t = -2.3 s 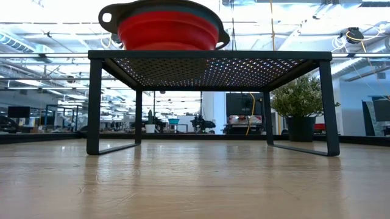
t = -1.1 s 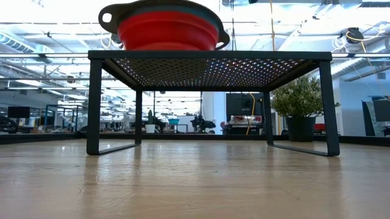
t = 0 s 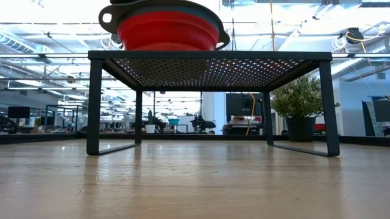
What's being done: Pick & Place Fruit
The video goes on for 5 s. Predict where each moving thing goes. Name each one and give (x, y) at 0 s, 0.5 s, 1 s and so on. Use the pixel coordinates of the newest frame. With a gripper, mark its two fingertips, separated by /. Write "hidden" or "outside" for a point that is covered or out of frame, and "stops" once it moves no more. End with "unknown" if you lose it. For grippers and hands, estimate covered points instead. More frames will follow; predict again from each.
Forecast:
left gripper: (160, 21)/(157, 30) (155, 26)/(152, 35) (154, 26)/(151, 35) (153, 27)/(150, 36) (152, 27)/(149, 37) (152, 25)/(148, 38) (152, 22)/(147, 39) (146, 14)/(142, 28) (134, 0)/(131, 9) outside outside

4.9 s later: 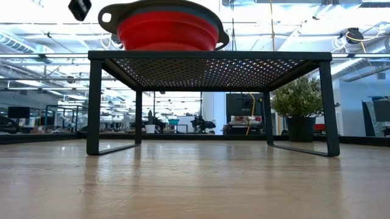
left gripper: outside (88, 5)/(85, 9) (81, 22)/(78, 25) (78, 27)/(75, 31) stops

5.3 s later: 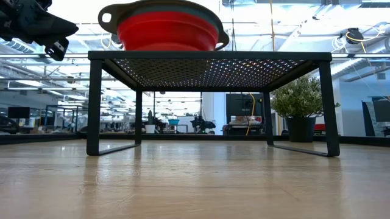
left gripper: (79, 28)/(76, 32) (79, 28)/(76, 32) (79, 28)/(76, 32) (79, 28)/(76, 32) (79, 28)/(76, 32) (79, 28)/(76, 32) (79, 29)/(76, 32) (79, 29)/(76, 32) (78, 30)/(76, 33) (77, 34)/(75, 38) (76, 39)/(73, 43)

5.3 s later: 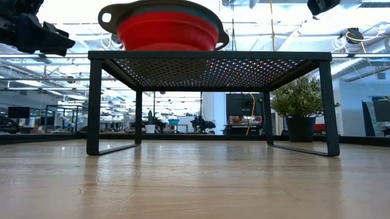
knife with white handle: (253, 2) (256, 13) (261, 23) (266, 33) (266, 45) (265, 53) (261, 59) (260, 61) (259, 62) stops
right gripper: outside (256, 11)/(261, 15) (254, 28)/(260, 31) (253, 47)/(259, 50) (253, 56)/(259, 58) (253, 62)/(259, 64) (251, 66)/(258, 67) (250, 64)/(260, 66) (254, 56)/(262, 57) (259, 48)/(264, 48) (264, 22)/(267, 24)

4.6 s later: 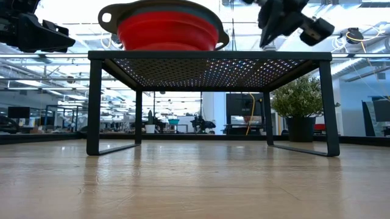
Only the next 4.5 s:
left gripper: (75, 41)/(73, 45) (76, 40)/(73, 44) (76, 38)/(74, 41) (77, 38)/(74, 42) (79, 40)/(76, 44) (81, 41)/(78, 45) (82, 42)/(78, 46) (84, 41)/(81, 45) (87, 40)/(84, 44) (93, 52)/(90, 55)
right gripper: (260, 46)/(264, 46) (265, 16)/(268, 18) outside outside outside (335, 0)/(338, 2) (322, 15)/(324, 18) (320, 28)/(322, 31) (318, 39)/(320, 43) (314, 47)/(316, 51)

